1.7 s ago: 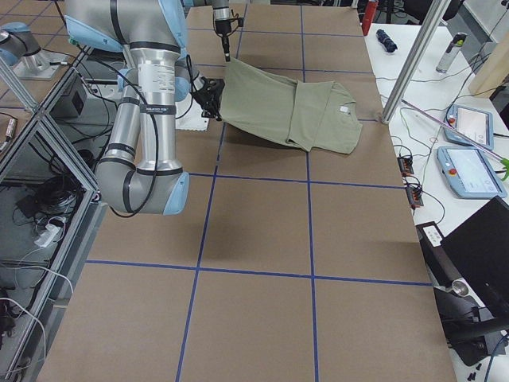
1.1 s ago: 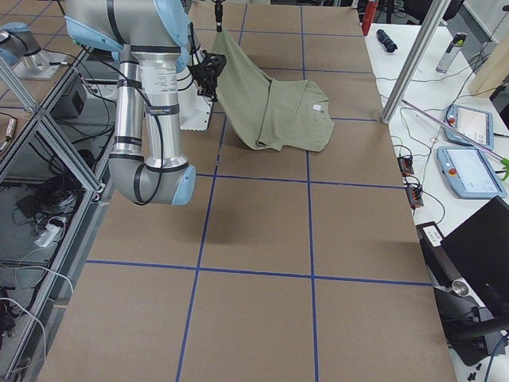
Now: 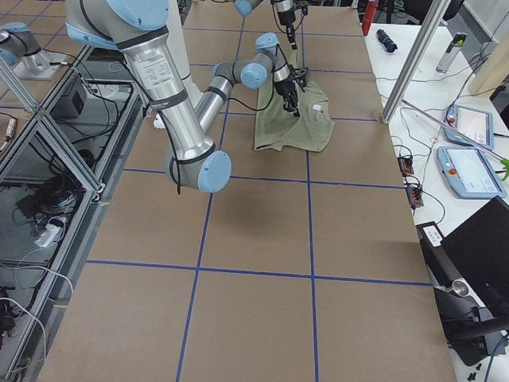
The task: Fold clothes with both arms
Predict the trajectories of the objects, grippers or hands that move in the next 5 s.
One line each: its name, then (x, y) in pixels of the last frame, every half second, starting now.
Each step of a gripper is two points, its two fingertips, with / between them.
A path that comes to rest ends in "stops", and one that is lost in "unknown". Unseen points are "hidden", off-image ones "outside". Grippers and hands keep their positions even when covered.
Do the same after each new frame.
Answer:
robot's left gripper: (294, 49)/(294, 50) (309, 64)/(309, 65) (313, 77)/(313, 78) (313, 78)/(313, 79) (310, 69)/(308, 76) (287, 67)/(286, 73) (272, 76)/(271, 79) (266, 80)/(266, 83) stops
robot's right gripper: (296, 115)/(296, 116) (315, 121)/(314, 121) (327, 130)/(326, 131) (329, 133)/(329, 135) (326, 127)/(325, 139) (322, 126)/(322, 139) (322, 123)/(322, 136) stops

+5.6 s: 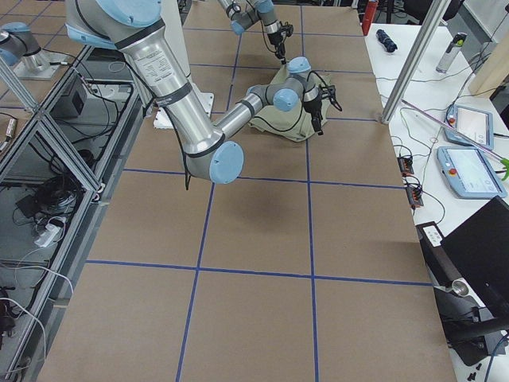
olive green shirt: (291, 106) (301, 101) (310, 96) (320, 90) stops
robot's left gripper: (284, 66)/(284, 66) (322, 62)/(322, 62) (343, 59)/(343, 60) (341, 52)/(338, 60) (334, 47)/(330, 56) stops
robot's right gripper: (321, 121)/(321, 135) (320, 120)/(321, 134) (319, 118)/(320, 131) (322, 105)/(320, 118) (321, 102)/(318, 114) (317, 104)/(315, 114) (314, 108)/(313, 116) (314, 110)/(312, 117) stops

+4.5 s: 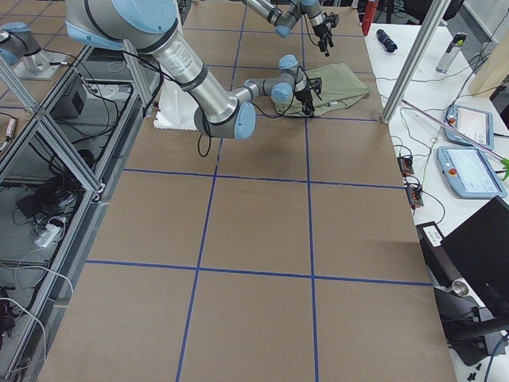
olive green shirt: (321, 90) (321, 90) (312, 97) (302, 106) (292, 114) (288, 117) stops
robot's right gripper: (313, 111)/(312, 117) (313, 113)/(313, 114) (307, 110)/(307, 110) (276, 119)/(276, 119) (262, 130)/(262, 130) (262, 128)/(261, 132) (261, 112)/(262, 123) (249, 115)/(253, 124) (244, 120)/(248, 126) (241, 123)/(244, 128) (245, 126)/(245, 126)

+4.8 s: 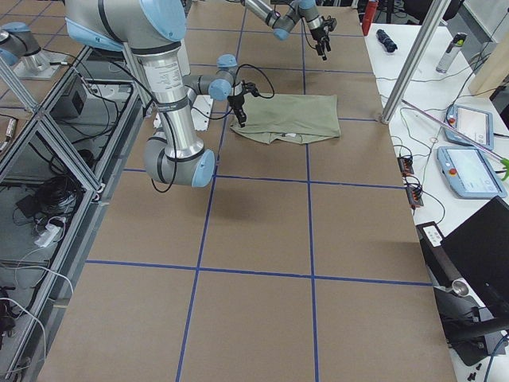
robot's right gripper: (243, 125)/(244, 127) (244, 128)/(244, 128) (237, 135)/(237, 135) (231, 132)/(231, 136) (240, 118)/(241, 128) (243, 119)/(245, 128) (245, 125)/(246, 128) (247, 127)/(247, 127) (246, 134)/(246, 134) (238, 136)/(238, 137) (241, 120)/(240, 131)

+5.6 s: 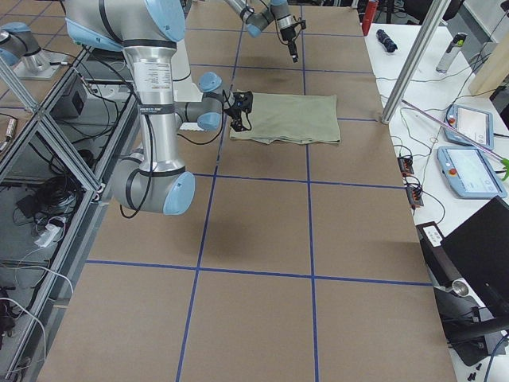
robot's left gripper: (298, 60)/(297, 64) (265, 68)/(267, 69) (246, 85)/(250, 86) (242, 94)/(246, 95) stops
robot's right gripper: (246, 112)/(245, 129) (254, 117)/(249, 134) (257, 118)/(251, 135) (258, 118)/(252, 135) (258, 118)/(252, 135) (258, 118)/(252, 136) (259, 121)/(252, 137) (251, 118)/(243, 128) (240, 121)/(231, 131) stops

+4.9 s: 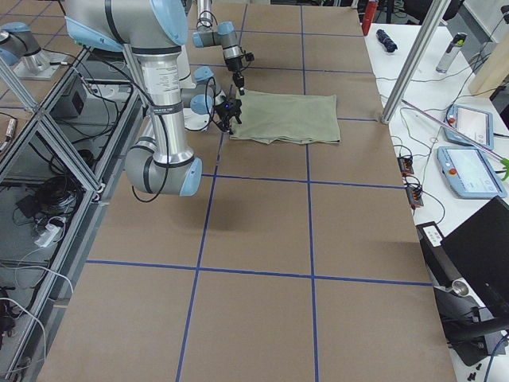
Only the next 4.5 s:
olive green shirt: (285, 118) (286, 117) (285, 116) (277, 113) (269, 110) (270, 109) (274, 110) stops
robot's left gripper: (243, 96)/(243, 96) (243, 96)/(243, 96) (242, 95)/(243, 95) (235, 74)/(235, 74) (229, 62)/(229, 62) (251, 72)/(251, 72) (276, 76)/(276, 77) (287, 82)/(287, 83) (289, 85)/(289, 86) (294, 73)/(293, 79)
robot's right gripper: (240, 124)/(232, 134) (241, 124)/(235, 131) (241, 122)/(240, 123) (237, 105)/(236, 106) (232, 94)/(231, 94) (258, 98)/(257, 99) (276, 106)/(276, 107) (282, 111)/(282, 112) (287, 112)/(285, 114) (289, 99)/(285, 110)

